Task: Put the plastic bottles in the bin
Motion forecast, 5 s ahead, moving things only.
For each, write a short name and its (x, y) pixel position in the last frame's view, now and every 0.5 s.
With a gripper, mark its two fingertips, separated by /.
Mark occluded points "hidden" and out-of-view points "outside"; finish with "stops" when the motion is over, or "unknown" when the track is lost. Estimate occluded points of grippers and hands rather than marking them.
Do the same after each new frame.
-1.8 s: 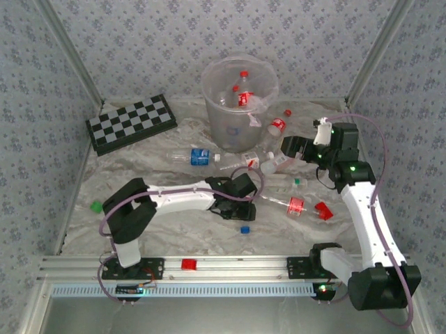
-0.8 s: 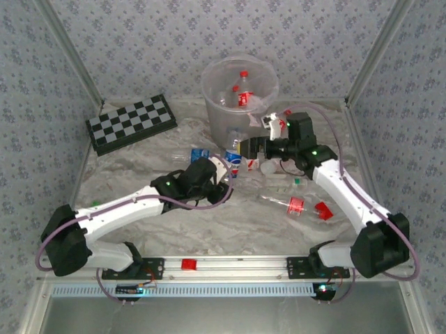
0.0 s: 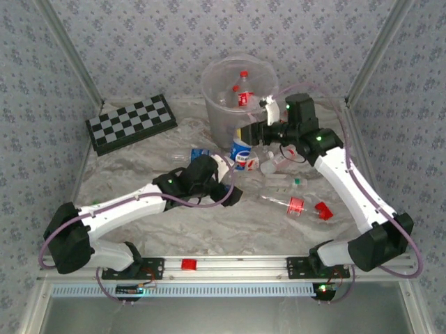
Pepsi bottle with blue cap: (240, 151) (247, 99) (249, 80) (248, 100) (246, 108) stops
robot's left gripper: (220, 176)/(239, 191) (200, 180)/(221, 190) (184, 182)/(206, 188) (184, 183)/(206, 188) (185, 184)/(206, 189) (185, 182)/(207, 186) (182, 181)/(203, 184) (183, 179)/(205, 182) (193, 177)/(215, 180) (201, 174)/(222, 179) (250, 177)/(262, 194)
robot's right gripper: (239, 132)/(249, 129) (260, 55)/(274, 48) (247, 65)/(261, 60) (244, 86)/(257, 82) (240, 95)/(258, 90) (243, 76)/(257, 72) (241, 82)/(249, 81) (236, 90)/(244, 87) (268, 73)/(286, 69) (298, 142)/(322, 150) (312, 174)/(333, 191)

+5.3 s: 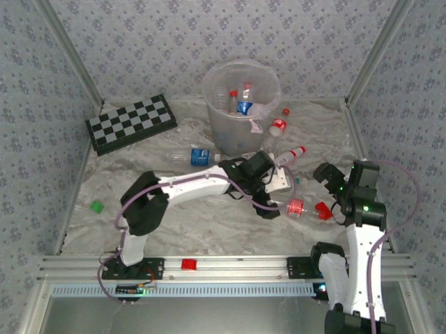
large cola bottle with red label: (290, 205) (290, 208) (289, 211) (276, 197) (254, 174) (236, 155) (240, 159) (252, 145) (263, 105) (265, 82) (253, 104)
robot's left gripper: (270, 190)/(277, 212) (275, 196)/(280, 216) (273, 204)/(276, 217) (261, 200)/(264, 212) (224, 179)/(232, 187) (222, 171)/(231, 177) (226, 174)/(234, 181) (218, 168)/(236, 183) (201, 165)/(221, 182) (183, 174)/(204, 189) (183, 175)/(205, 189)
robot's right gripper: (321, 171)/(341, 189) (325, 167)/(344, 185) (323, 165)/(340, 182) (320, 159)/(336, 176) (299, 147)/(309, 159) (253, 140)/(267, 145) (251, 134)/(256, 135) (256, 130)/(261, 131) (295, 71)/(300, 70) (269, 49)/(276, 48) (251, 80)/(258, 78)

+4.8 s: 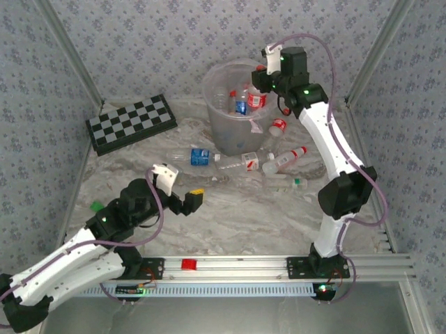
large cola bottle with red label: (256, 99) (249, 111) (250, 112) (252, 113) stops
water bottle with blue label: (193, 157) (193, 157) (193, 157) (193, 157) (193, 157) (193, 157) (193, 157) (181, 149) (177, 143) (197, 149) (217, 156)
robot's left gripper: (181, 175)/(203, 190) (185, 176)/(206, 190) (184, 175)/(206, 189) (187, 169)/(210, 181) (167, 163)/(190, 155) (178, 172)/(188, 153) (196, 166)/(203, 147) (194, 162)/(198, 150) (167, 133)/(177, 126) (208, 161)/(216, 164) (215, 165)/(222, 170)
robot's right gripper: (255, 74)/(262, 72) (247, 97)/(253, 95) (245, 96)/(253, 93) (247, 69)/(271, 62) (285, 119)/(311, 118) (298, 148)/(319, 156) (299, 151)/(319, 160) (301, 149)/(321, 158) (262, 145)/(275, 147) (226, 122)/(238, 121) (215, 128)/(225, 127)

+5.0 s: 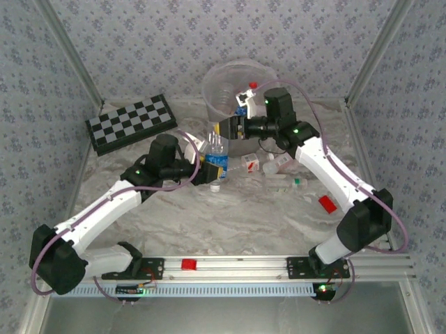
water bottle with blue label: (217, 156) (219, 151) (237, 100) (245, 93) (245, 119) (244, 128) stops
robot's left gripper: (215, 165)/(221, 170) (214, 164)/(224, 172) (199, 159)/(215, 173) (187, 156)/(207, 160) (182, 158)/(202, 158) (182, 159)/(202, 159) (180, 161)/(200, 160) (184, 165)/(205, 166) (210, 173)/(229, 185) (222, 169)/(241, 184) (219, 165)/(238, 179)
robot's right gripper: (215, 128)/(225, 127) (216, 127)/(225, 126) (246, 60)/(258, 57) (249, 63)/(262, 60) (243, 92)/(255, 90) (243, 75)/(262, 69) (241, 88)/(247, 87) (236, 95)/(245, 93) (283, 99)/(306, 103) (308, 168)/(320, 185) (300, 173)/(305, 192)

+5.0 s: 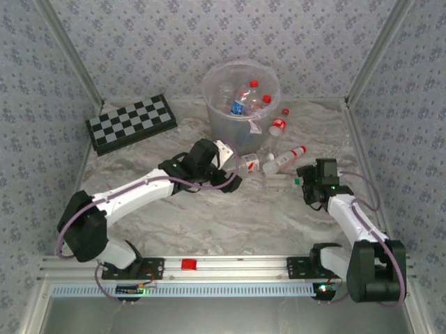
clear bottle with green neck band: (284, 183) (286, 182) (289, 181) (293, 180) (296, 136) (257, 72) (232, 99) (224, 108) (222, 109) (221, 111) (220, 113)
robot's left gripper: (219, 164)/(238, 179) (211, 163)/(231, 176) (192, 158)/(214, 164) (185, 160)/(208, 161) (175, 161)/(196, 158) (171, 162)/(191, 158) (164, 165)/(183, 162) (166, 167)/(185, 163) (169, 169)/(188, 164) (170, 168)/(189, 164) (174, 166)/(194, 165)
robot's right gripper: (300, 173)/(305, 192) (292, 176)/(297, 191) (300, 175)/(303, 182) (306, 174)/(309, 180) (309, 126)/(314, 130) (263, 56)/(269, 55) (228, 85)/(233, 84) (217, 98)/(227, 96) (219, 95)/(231, 93) (216, 103)/(220, 102) (205, 106)/(216, 105)

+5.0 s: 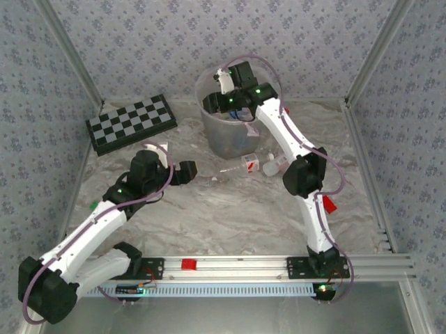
whitish bottle with red cap: (283, 161) (283, 161) (283, 161) (283, 161) (282, 160) (282, 163) (287, 156) (301, 136) (283, 99) (242, 74) (231, 94)
robot's left gripper: (174, 166)/(194, 165) (183, 170)/(205, 172) (194, 165)/(214, 168) (200, 161)/(220, 164) (199, 163)/(219, 165) (199, 162)/(218, 164) (197, 164)/(216, 166) (195, 158)/(213, 154) (190, 130)/(205, 122) (187, 120)/(203, 109) (189, 121)/(204, 109)
robot's right gripper: (205, 106)/(216, 105) (245, 74)/(268, 76) (305, 129)/(323, 142) (293, 153)/(303, 164) (283, 150)/(292, 160) (280, 153)/(290, 164) (284, 156)/(290, 163) (301, 135)/(307, 140) (279, 90)/(286, 91) (241, 73)/(247, 73) (229, 93)/(237, 93)

